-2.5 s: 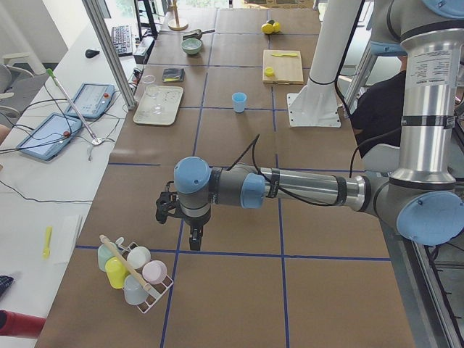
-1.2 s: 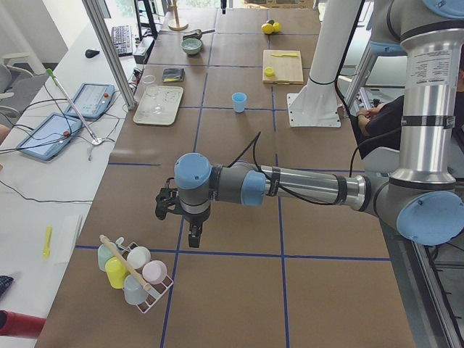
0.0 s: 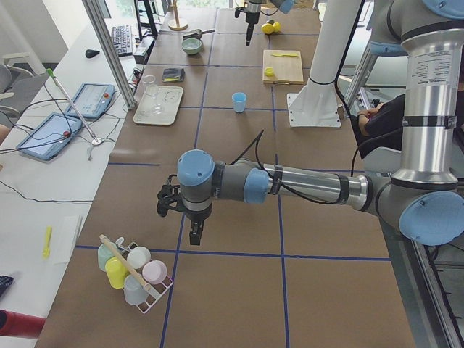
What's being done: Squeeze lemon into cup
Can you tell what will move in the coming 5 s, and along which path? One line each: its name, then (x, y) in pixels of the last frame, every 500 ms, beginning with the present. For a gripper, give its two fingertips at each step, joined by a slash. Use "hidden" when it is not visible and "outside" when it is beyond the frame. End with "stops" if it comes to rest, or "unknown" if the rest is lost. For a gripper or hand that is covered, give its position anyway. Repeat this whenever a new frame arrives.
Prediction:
robot's left gripper: (197, 241)/(201, 215) (196, 237)/(200, 211) (194, 231)/(200, 205) stops
robot's right gripper: (245, 43)/(246, 37) (263, 62)/(264, 55) (269, 71)/(269, 63) (270, 75)/(270, 66) stops

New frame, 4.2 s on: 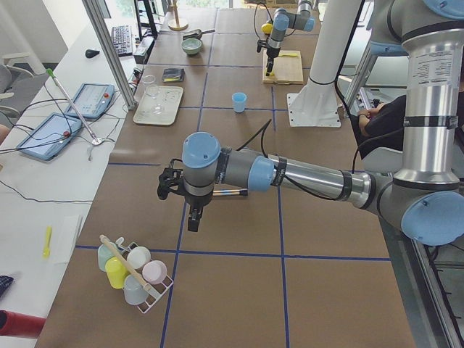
yellow lemon slice: (269, 70) (269, 70) (269, 70) (269, 71) (269, 71) (269, 71) (268, 69) (266, 66) (263, 66) (255, 71) (247, 76)
robot's right gripper: (267, 76)/(268, 68) (268, 76)/(268, 68) (268, 76)/(268, 69) (268, 76)/(268, 70) (268, 75)/(268, 69) (268, 74)/(268, 69) (269, 72)/(269, 68) (267, 68)/(268, 64) (261, 63)/(262, 60) (254, 63)/(256, 60) (244, 75)/(245, 71)

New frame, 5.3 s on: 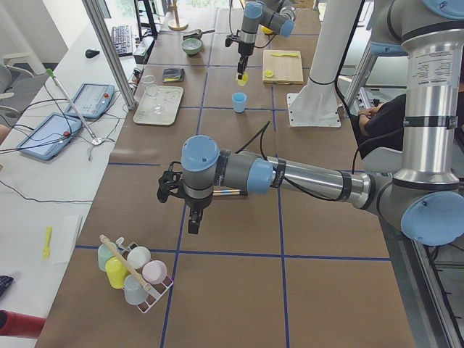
yellow lemon slice: (242, 79) (242, 84) (242, 89) hidden hidden hidden hidden hidden hidden hidden hidden
robot's left gripper: (195, 230)/(200, 205) (195, 232)/(200, 206) (195, 233)/(201, 208) (196, 234)/(201, 209) (195, 234)/(200, 208) (193, 226)/(198, 201) (200, 201)/(203, 179) (211, 169)/(213, 150) (215, 174)/(217, 156) (212, 190)/(213, 173) (215, 193)/(215, 176)
robot's right gripper: (238, 82)/(240, 79) (239, 89)/(241, 85) (241, 93)/(242, 88) (239, 93)/(241, 88) (239, 94)/(242, 85) (236, 89)/(239, 80) (227, 63)/(227, 53) (221, 29)/(219, 22) (224, 7)/(222, 2) (230, 2)/outside (232, 2)/outside

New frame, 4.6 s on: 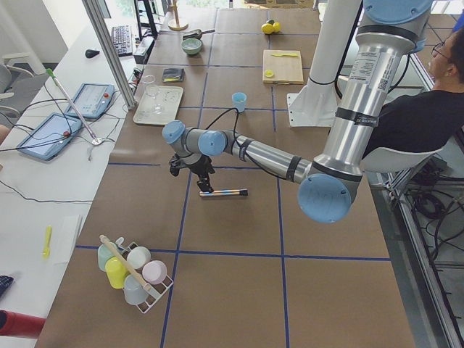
steel muddler with black tip: (223, 193) (223, 193) (223, 193) (223, 193) (221, 187) (218, 181) (216, 169) (213, 129) (211, 89) (220, 77) (226, 76)
robot's left gripper: (212, 191)/(213, 174) (215, 194)/(216, 177) (215, 199)/(216, 182) (215, 203)/(216, 187) (215, 199)/(216, 190) (215, 193)/(215, 188) (203, 171)/(204, 166) (187, 125)/(189, 121) (201, 90)/(203, 86) (215, 71)/(216, 67) (222, 78)/(222, 73)

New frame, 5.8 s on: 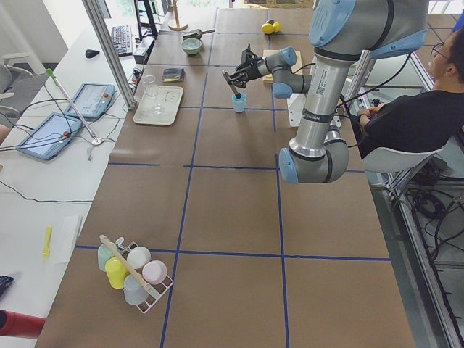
steel muddler with black tip: (232, 85) (233, 87) (233, 92) (229, 90) (225, 87) (221, 96) (220, 133) (236, 163) (243, 175) (234, 182) (225, 189)
robot's left gripper: (227, 83)/(228, 79) (229, 86)/(230, 81) (229, 91)/(229, 87) (228, 85)/(229, 80) (223, 75)/(224, 71) (211, 98)/(213, 94) (211, 130)/(213, 126) (229, 163)/(231, 158) (235, 174)/(236, 169) (220, 185)/(220, 180) (216, 191)/(217, 186)

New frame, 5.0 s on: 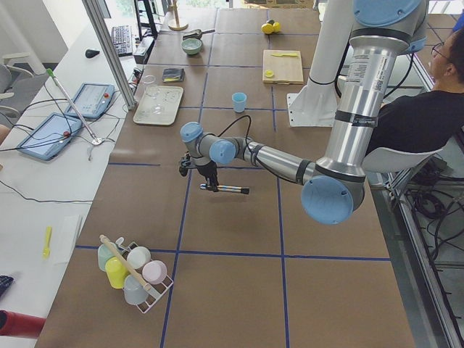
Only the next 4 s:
robot's left gripper: (216, 191)/(217, 186) (213, 193)/(214, 178) (193, 182)/(196, 165) (173, 199)/(180, 180) (180, 246)/(190, 222) (186, 254)/(195, 228) (187, 251)/(194, 225) (190, 253)/(196, 227) (190, 254)/(196, 227)

